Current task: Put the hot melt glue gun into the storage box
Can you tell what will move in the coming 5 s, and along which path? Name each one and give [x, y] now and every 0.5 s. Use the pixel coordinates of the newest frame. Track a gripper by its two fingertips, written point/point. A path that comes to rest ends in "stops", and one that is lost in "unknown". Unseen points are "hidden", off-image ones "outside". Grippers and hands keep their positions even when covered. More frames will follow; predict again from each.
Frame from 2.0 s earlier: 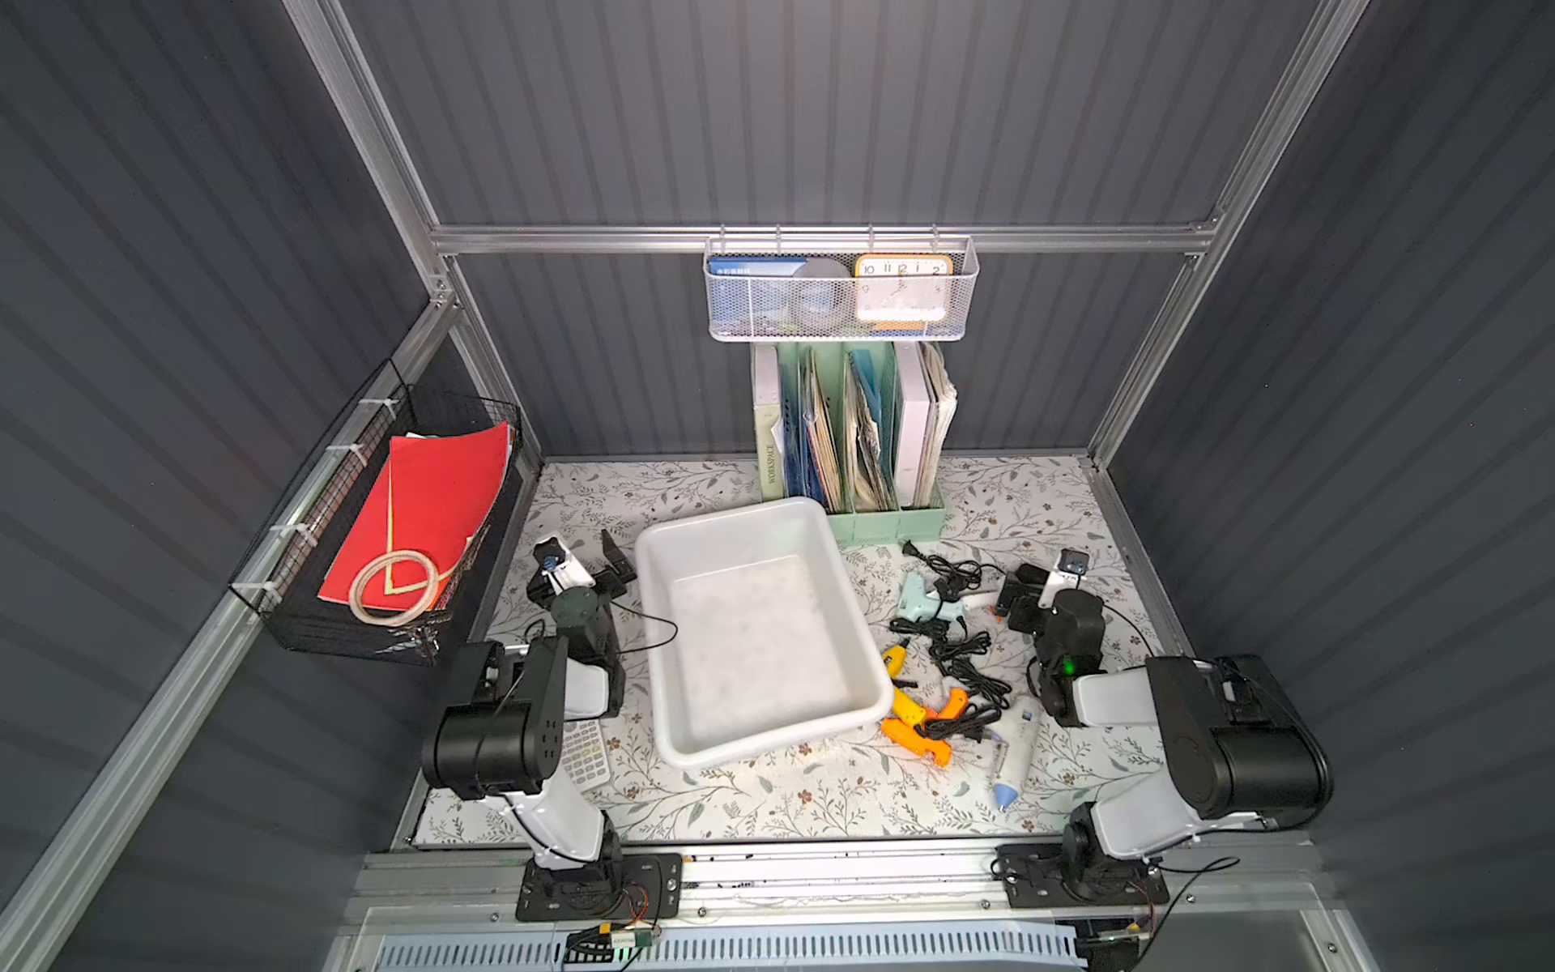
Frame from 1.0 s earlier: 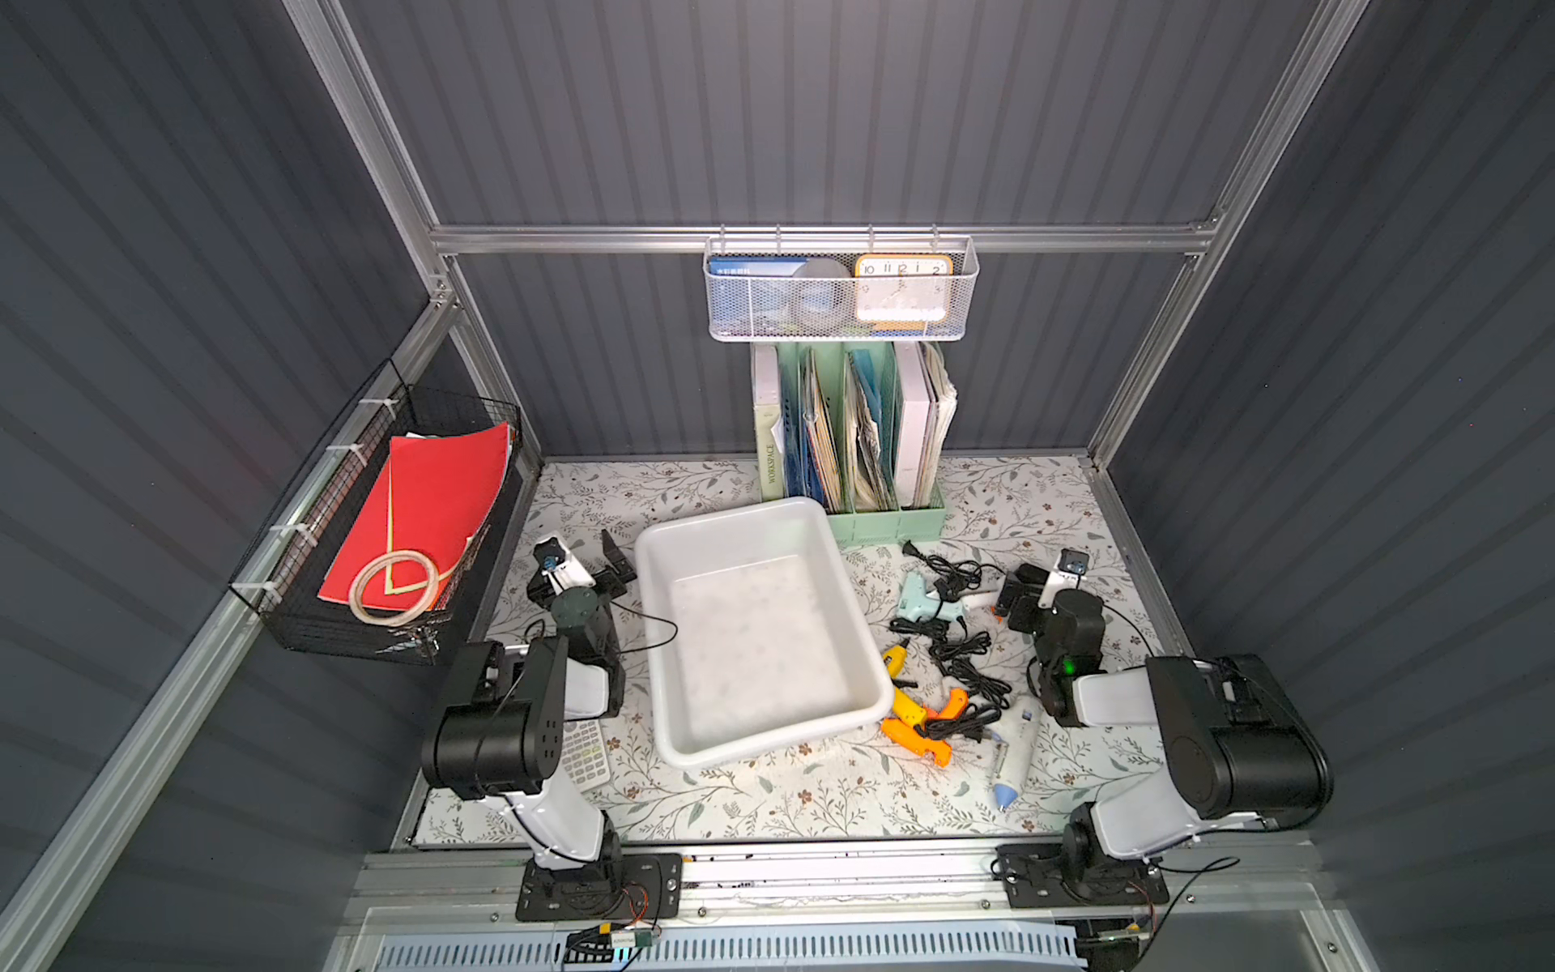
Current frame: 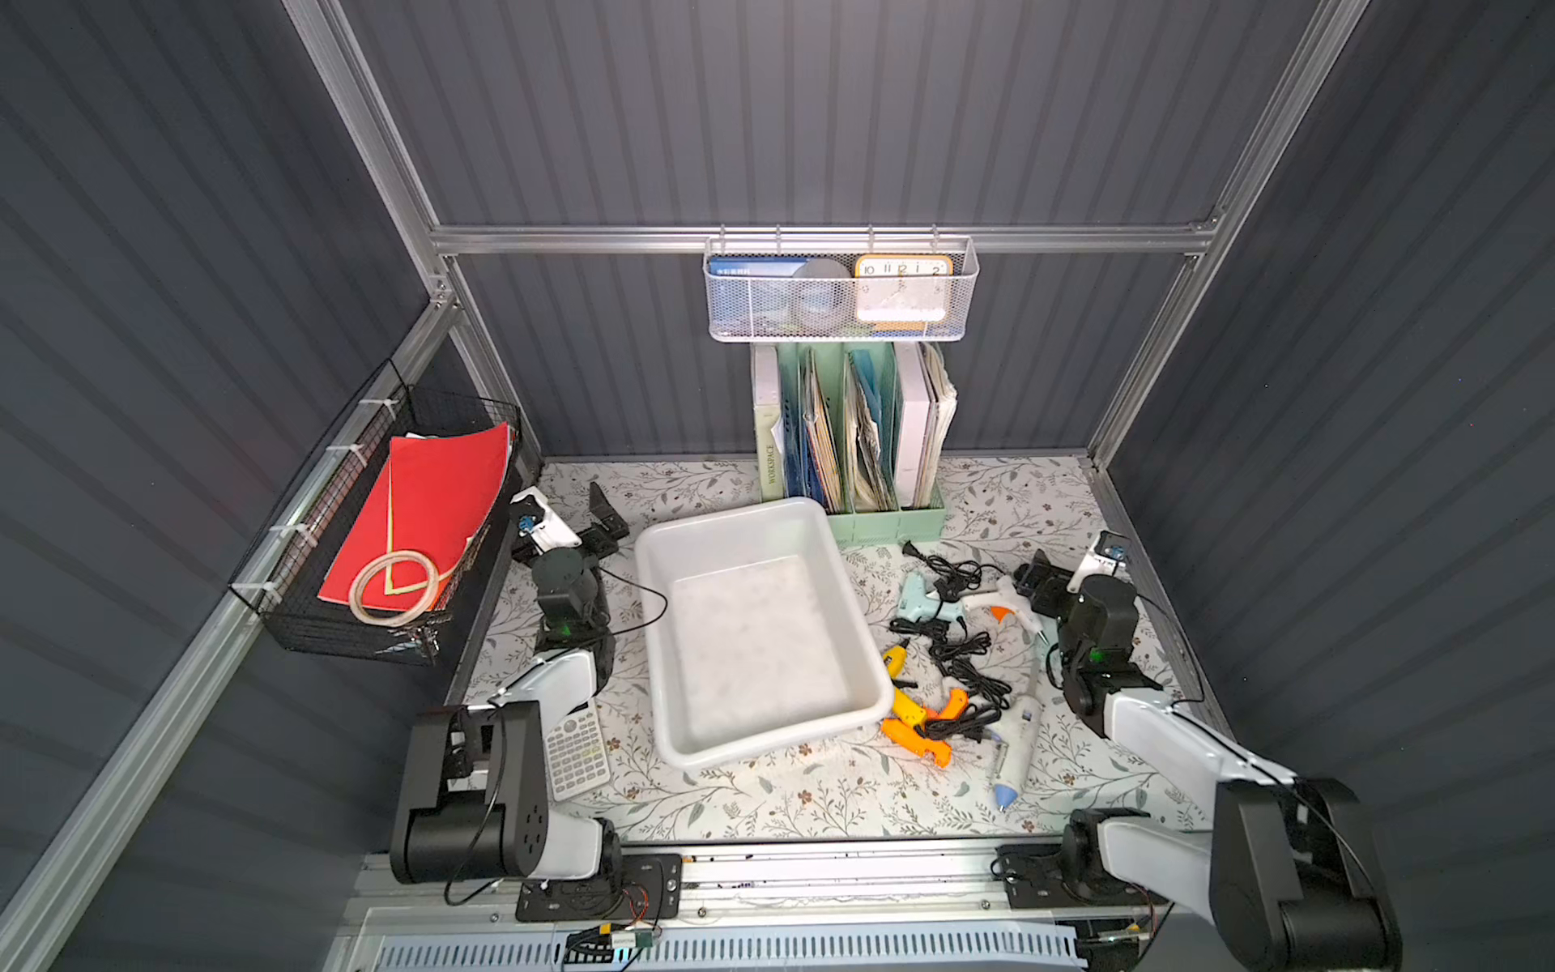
small white glue gun with orange trigger: [1003, 607] [1003, 607] [1003, 607] [1003, 607] [1003, 607] [1003, 607] [1003, 607] [1007, 581] [1012, 536] [998, 502] [977, 488]
mint green glue gun: [923, 600] [923, 600] [923, 600] [923, 600] [923, 600] [923, 600] [923, 600] [915, 594] [902, 583] stops
robot's left gripper: [541, 513]/[598, 487] [546, 516]/[589, 477] [547, 522]/[587, 480] [551, 520]/[589, 478] [546, 502]/[585, 463] [574, 480]/[613, 446] [581, 481]/[620, 448] [592, 471]/[633, 442] [689, 437]/[734, 432] [804, 423]/[841, 448] [889, 437]/[914, 485]
robot's right gripper: [1037, 554]/[1099, 570] [1018, 562]/[1080, 580] [975, 600]/[1024, 611] [1028, 598]/[1064, 619] [1006, 569]/[1041, 590] [986, 585]/[1027, 598] [993, 592]/[1016, 598] [1003, 562]/[1017, 563] [1014, 510]/[1031, 510] [1007, 467]/[1024, 466] [983, 458]/[1000, 457]

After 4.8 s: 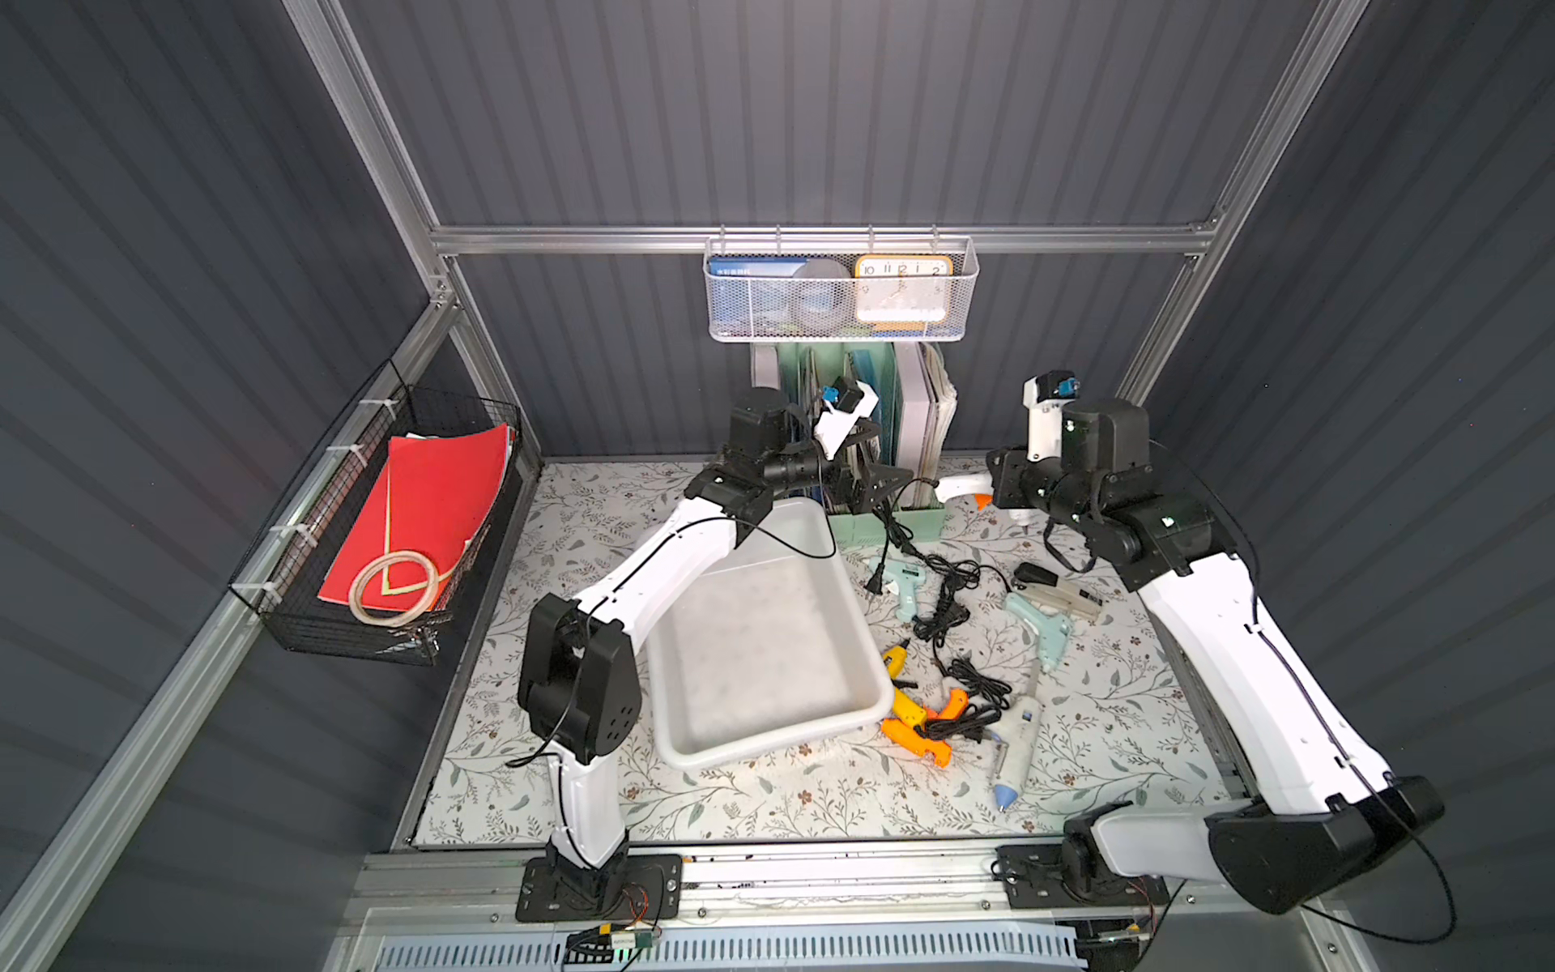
small white glue gun with orange trigger: [982, 488] [971, 488] [958, 490] [951, 489] [925, 448] [846, 404] [787, 465] [775, 530] [775, 559] [775, 582] [769, 588]
robot's left gripper: [881, 431]/[909, 476] [899, 447]/[917, 497] [920, 455]/[934, 503] [938, 479]/[941, 490] [906, 466]/[914, 476] [795, 398]/[808, 401] [761, 481]/[772, 478] [746, 552]/[756, 546] [756, 577]/[764, 572] [753, 587]/[768, 577] [725, 574]/[767, 549]
robot's right gripper: [989, 456]/[1006, 455] [980, 457]/[996, 456] [963, 455]/[980, 453] [959, 454]/[976, 451] [938, 460]/[1004, 451] [984, 472]/[1054, 480] [974, 560]/[1024, 576] [916, 587]/[953, 591] [906, 594]/[936, 596] [897, 599]/[926, 598] [895, 604]/[921, 601]

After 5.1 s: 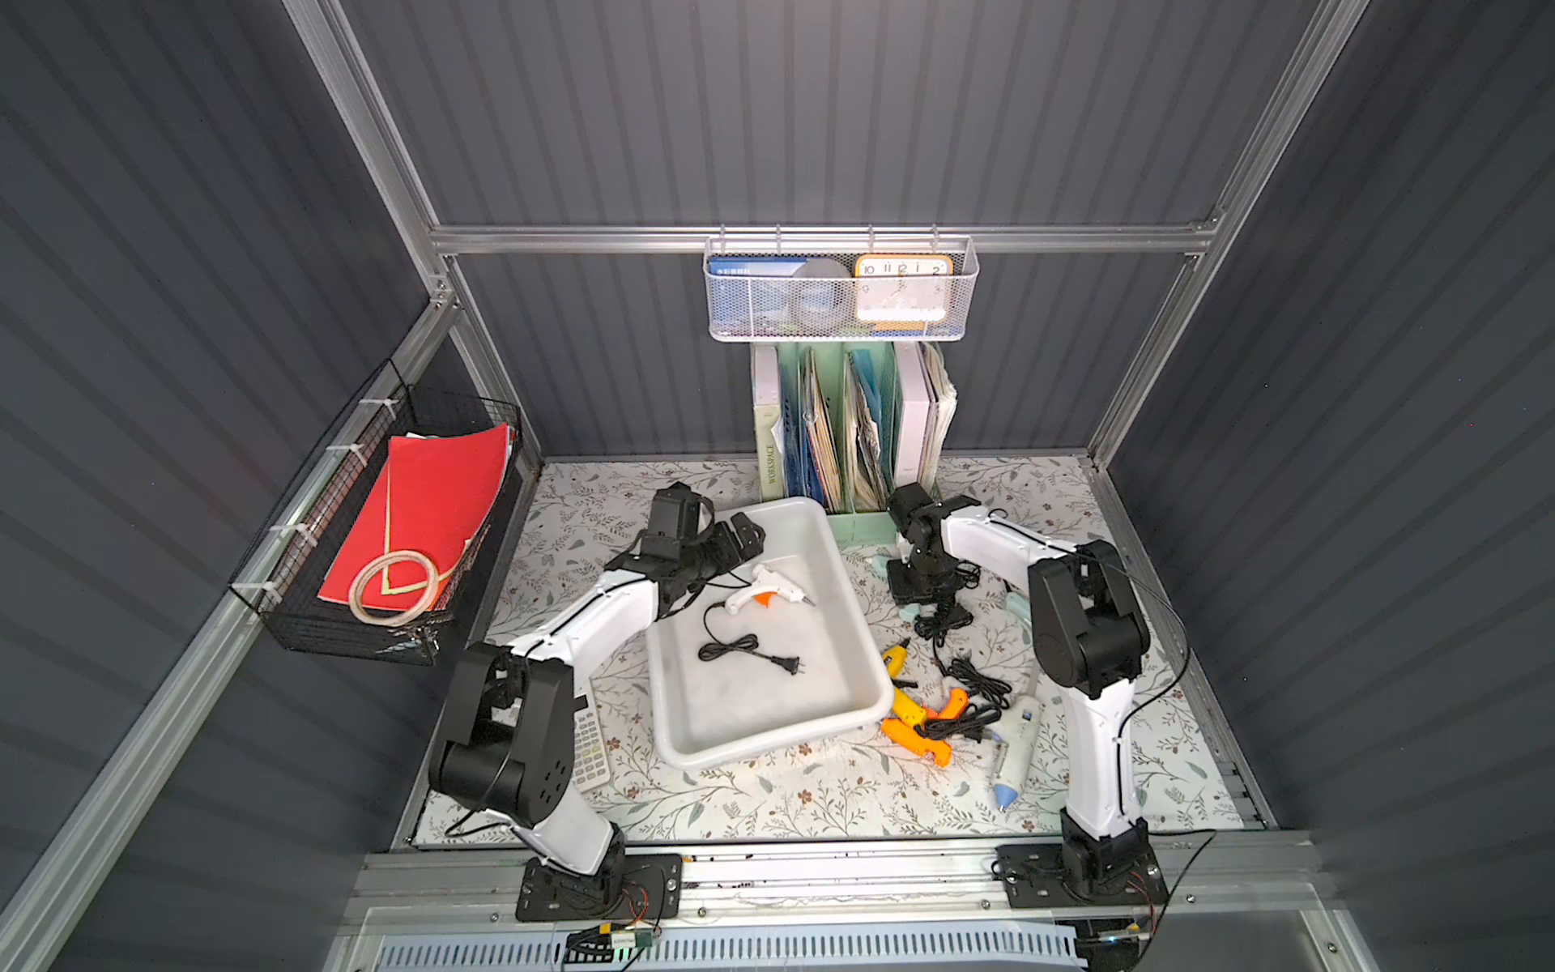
mint green glue gun: [899, 581] [901, 573] [904, 513] [889, 493] [884, 493] [882, 495] [842, 475] [790, 498] [776, 566] [780, 615] [780, 637]
robot's left gripper: [720, 560]/[763, 534] [687, 505]/[735, 478] [746, 466]/[787, 450] [846, 460]/[877, 459] [865, 483]/[884, 483] [874, 487]/[881, 487] [835, 474]/[842, 472] [762, 477]/[771, 473] [748, 554]/[756, 547] [760, 596]/[768, 588] [761, 617]/[769, 610]
robot's right gripper: [898, 604]/[919, 602] [909, 596]/[923, 593] [912, 547]/[927, 544] [894, 525]/[909, 520] [887, 525]/[902, 519] [887, 526]/[902, 520] [883, 519]/[942, 496] [920, 498]/[987, 490] [918, 508]/[983, 505] [928, 522]/[991, 523] [937, 528]/[999, 536]

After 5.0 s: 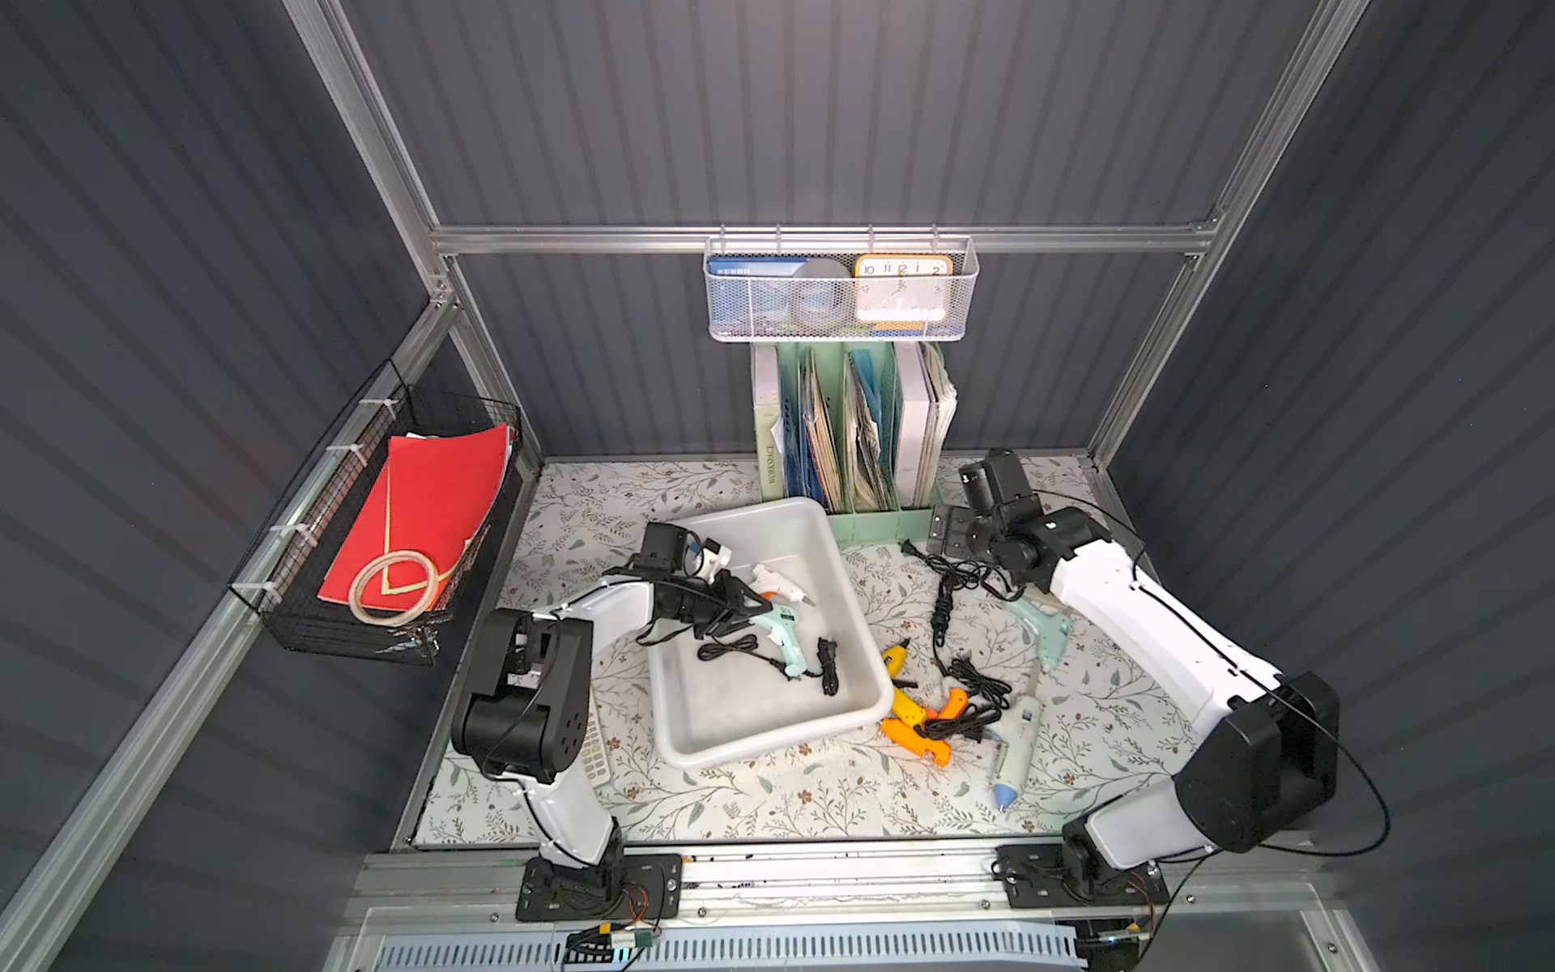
yellow glue gun: [899, 683] [899, 683] [899, 683] [899, 683] [899, 683] [899, 683] [899, 681] [904, 671] [919, 638] [937, 592] [945, 537]
orange glue gun: [923, 731] [923, 731] [923, 731] [923, 731] [923, 731] [923, 731] [923, 731] [928, 727] [932, 718] [928, 695] [909, 656]
large white glue gun with blue tip: [1013, 748] [1013, 748] [1013, 748] [1013, 748] [1013, 748] [1013, 748] [1013, 748] [1013, 747] [1007, 743] [991, 719] [966, 674]
robot's left gripper: [761, 617]/[769, 610] [739, 633]/[764, 616] [706, 586]/[752, 565] [643, 522]/[695, 494] [642, 510]/[690, 477] [650, 506]/[696, 473] [655, 509]/[699, 476] [654, 510]/[698, 477] [650, 511]/[694, 477] [648, 507]/[692, 472] [690, 483]/[729, 454]
robot's right gripper: [937, 528]/[999, 536] [945, 555]/[1005, 568] [955, 592]/[1010, 610] [907, 661]/[946, 661] [906, 697]/[934, 693] [899, 707]/[927, 700] [892, 710]/[922, 700] [905, 690]/[929, 686] [915, 670]/[933, 668] [935, 622]/[954, 620] [933, 558]/[952, 557]

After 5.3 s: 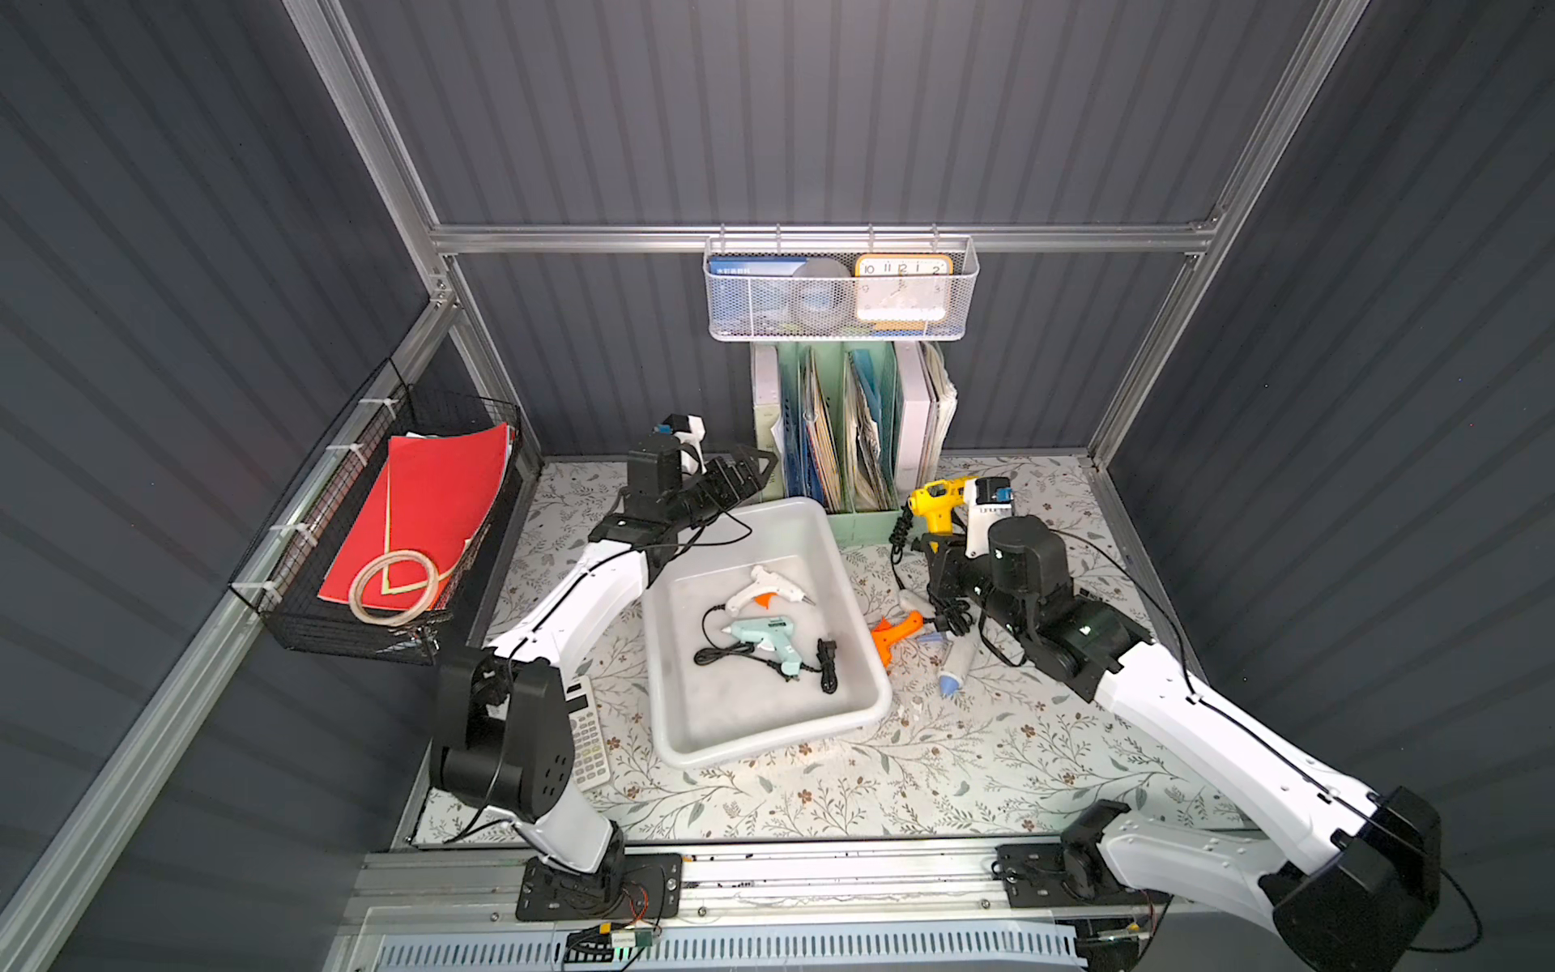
yellow glue gun: [943, 510] [925, 507] [908, 506] [898, 507] [879, 505] [814, 495] [731, 514] [715, 606] [694, 621] stops
robot's left gripper: [738, 485]/[774, 460] [801, 464]/[835, 448] [864, 482]/[900, 477] [871, 510]/[900, 507] [884, 515]/[893, 514] [798, 482]/[808, 479] [712, 511]/[724, 505] [712, 603]/[725, 598] [693, 615]/[708, 612] [675, 589]/[707, 582] [656, 559]/[711, 546]
robot's right gripper: [926, 537]/[945, 536] [911, 541]/[929, 538] [882, 544]/[899, 537] [877, 545]/[894, 537] [873, 544]/[889, 536] [876, 529]/[931, 507] [918, 516]/[983, 510] [932, 519]/[998, 520] [941, 522]/[1007, 525] [965, 550]/[1025, 567] [949, 590]/[992, 604]

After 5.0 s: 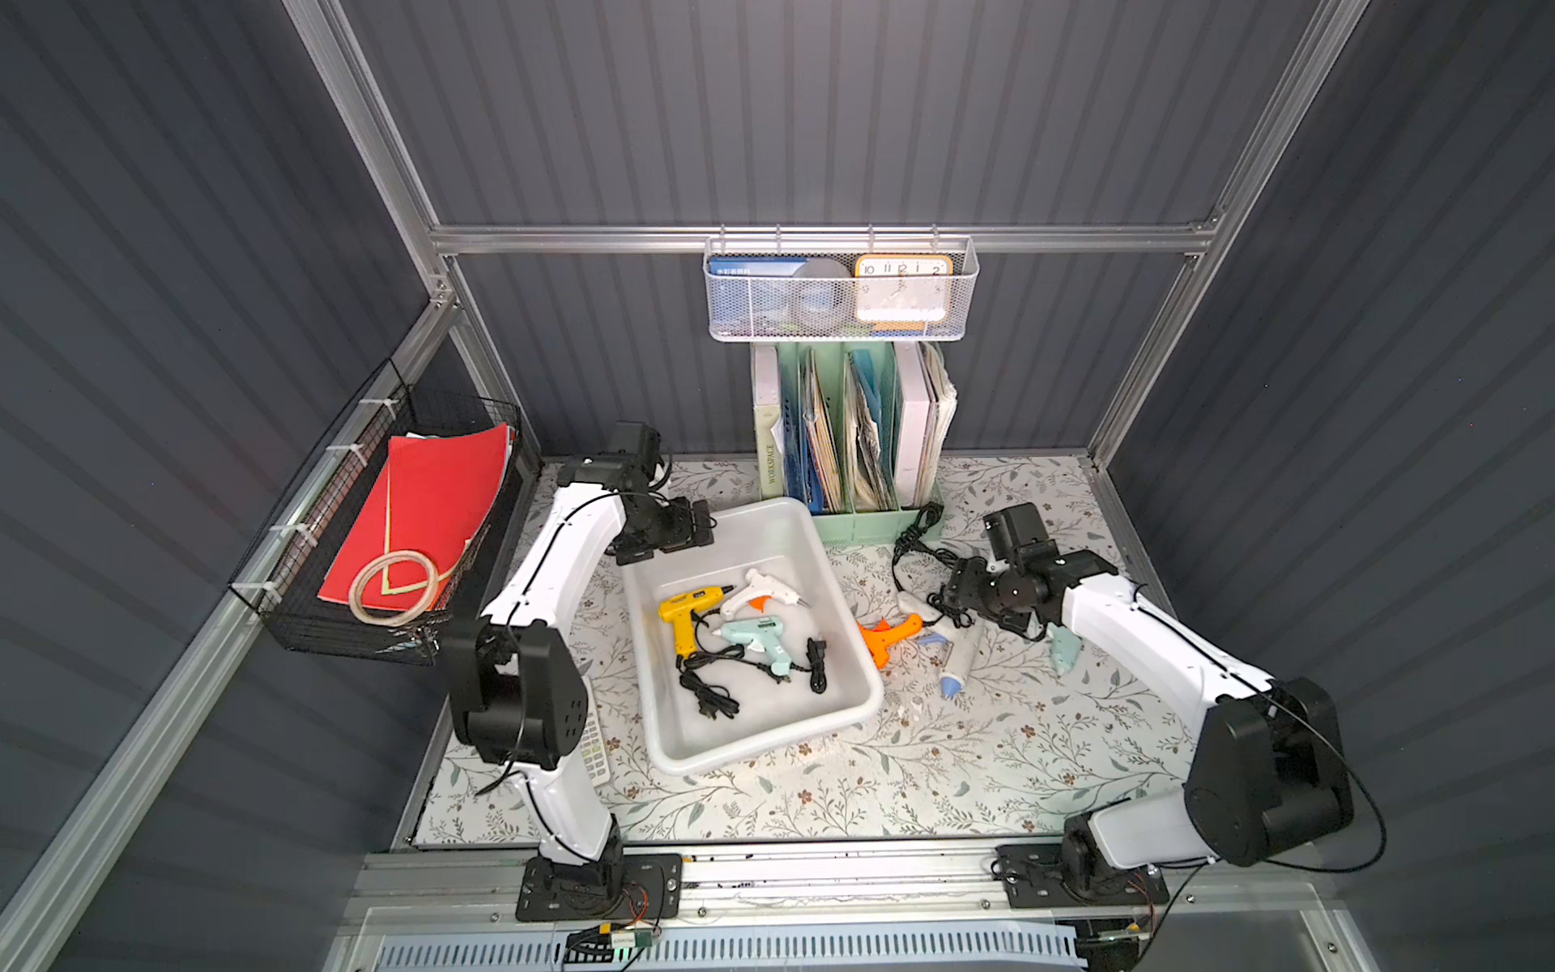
orange glue gun: [887, 639] [887, 639] [887, 639] [888, 641] [889, 644] [891, 645] [892, 638] [904, 612] [905, 578] [906, 544] [906, 542]
robot's left gripper: [655, 554]/[711, 540] [649, 515]/[703, 494] [650, 497]/[701, 474] [652, 497]/[701, 474] [653, 499]/[702, 475] [653, 499]/[702, 475] [653, 498]/[703, 475] [720, 483]/[768, 474] [833, 499]/[870, 515] [877, 527]/[905, 555] [880, 546]/[898, 564]
robot's right gripper: [946, 591]/[988, 606] [900, 623]/[934, 635] [888, 624]/[917, 635] [895, 619]/[923, 631] [900, 618]/[923, 629] [898, 618]/[920, 629] [906, 617]/[921, 623] [929, 573]/[945, 578] [936, 517]/[953, 519] [923, 497]/[939, 497] [910, 497]/[927, 496]

